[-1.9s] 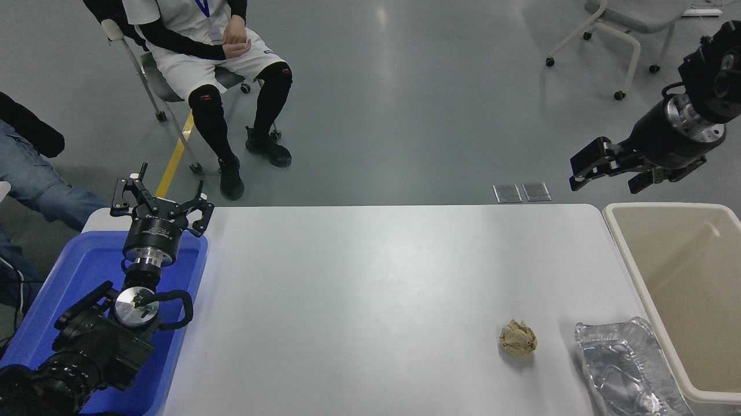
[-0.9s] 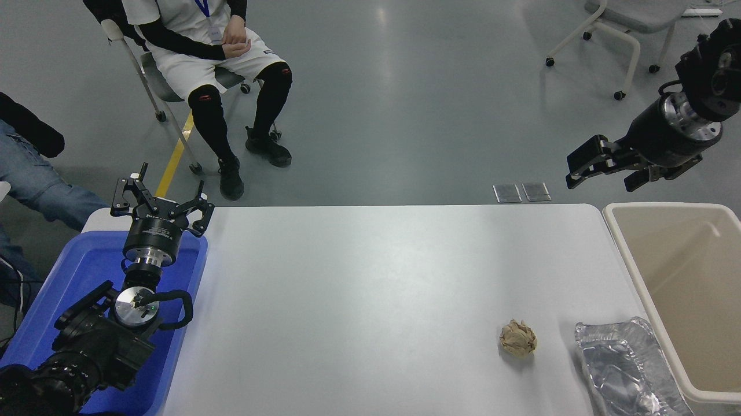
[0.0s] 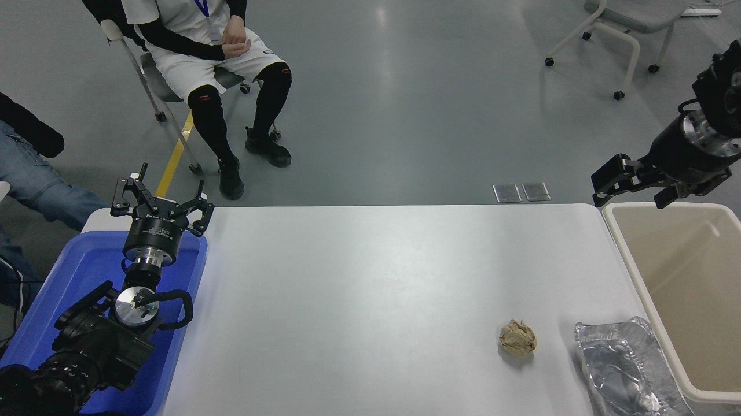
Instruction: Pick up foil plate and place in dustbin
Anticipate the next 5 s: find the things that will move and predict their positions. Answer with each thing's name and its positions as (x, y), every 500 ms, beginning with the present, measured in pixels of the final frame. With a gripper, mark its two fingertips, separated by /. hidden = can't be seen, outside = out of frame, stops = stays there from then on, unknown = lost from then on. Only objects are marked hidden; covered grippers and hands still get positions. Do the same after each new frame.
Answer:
robot's right gripper: (601, 200)/(658, 201) (638, 224)/(700, 218) (676, 276)/(739, 268) (689, 315)/outside (685, 338)/outside (658, 359)/(716, 365) (661, 362)/(718, 366) (652, 362)/(708, 366) (653, 367)/(709, 372) (661, 381)/(690, 384) (667, 400)/(667, 400)

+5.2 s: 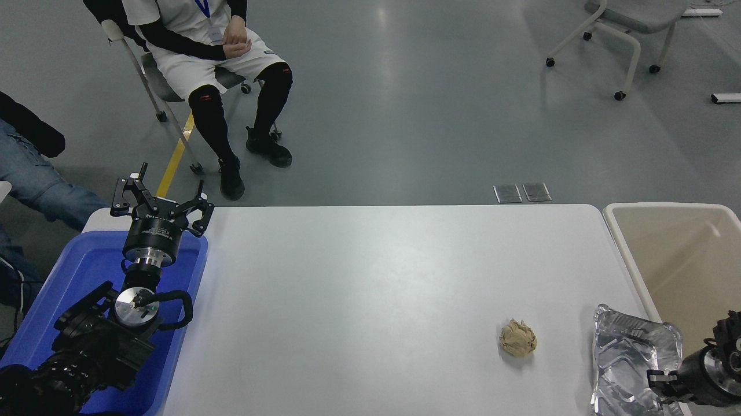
crumpled silver foil plate: (637, 370) (657, 336) (687, 258) (710, 180) (726, 152) (738, 166) (740, 208) (740, 208) (740, 210) hidden (733, 271)
robot's right gripper: (667, 400)/(667, 400) (682, 376)/(682, 376) (725, 279)/(725, 279) outside outside outside outside outside outside outside outside

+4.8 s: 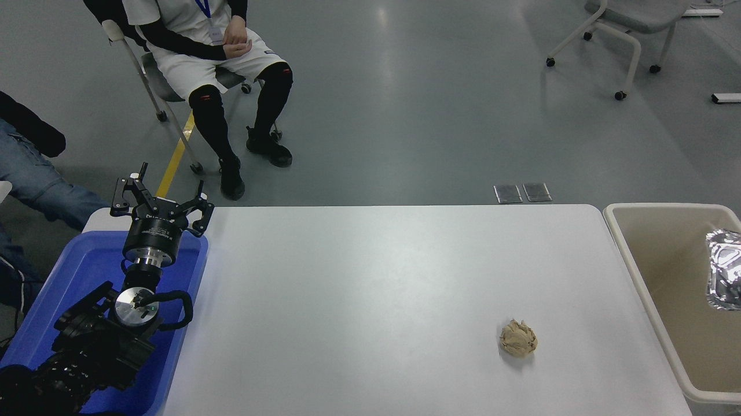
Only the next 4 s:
crumpled silver foil plate: (739, 272) (725, 270) (723, 269) (660, 322) hidden hidden hidden hidden hidden
robot's right gripper: outside outside outside outside outside outside outside (683, 166)/outside (617, 132)/(685, 130)

